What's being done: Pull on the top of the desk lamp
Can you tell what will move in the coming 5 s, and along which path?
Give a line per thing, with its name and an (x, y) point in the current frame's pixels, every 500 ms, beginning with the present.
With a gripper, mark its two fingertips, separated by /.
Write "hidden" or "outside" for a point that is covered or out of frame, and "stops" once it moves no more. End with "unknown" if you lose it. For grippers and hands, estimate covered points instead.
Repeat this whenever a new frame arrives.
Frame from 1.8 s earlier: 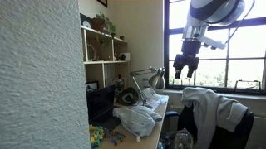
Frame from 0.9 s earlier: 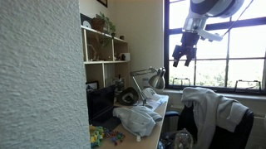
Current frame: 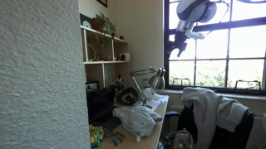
gripper: (177, 57)/(169, 57) (173, 60)/(165, 60) (170, 64)/(163, 65) (167, 67)/(161, 67) (164, 69)/(161, 69) (164, 69)/(162, 69) (164, 69)/(162, 69) (164, 69)/(162, 69) (166, 68)/(165, 68) (167, 68)/(167, 69) (165, 68)/(164, 68)

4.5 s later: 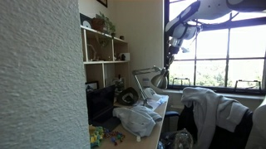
gripper: (167, 68)/(167, 69) (165, 68)/(164, 68) (165, 68)/(165, 69) (165, 68)/(165, 68) (165, 67)/(165, 68) (166, 67)/(167, 67) (167, 65)/(169, 66) (168, 65)/(169, 66) (170, 65)/(171, 65) (169, 64)/(171, 64) (167, 64)/(169, 64)

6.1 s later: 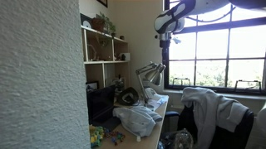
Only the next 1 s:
gripper: (163, 62)/(164, 64) (164, 57)/(163, 61) (165, 51)/(161, 53)

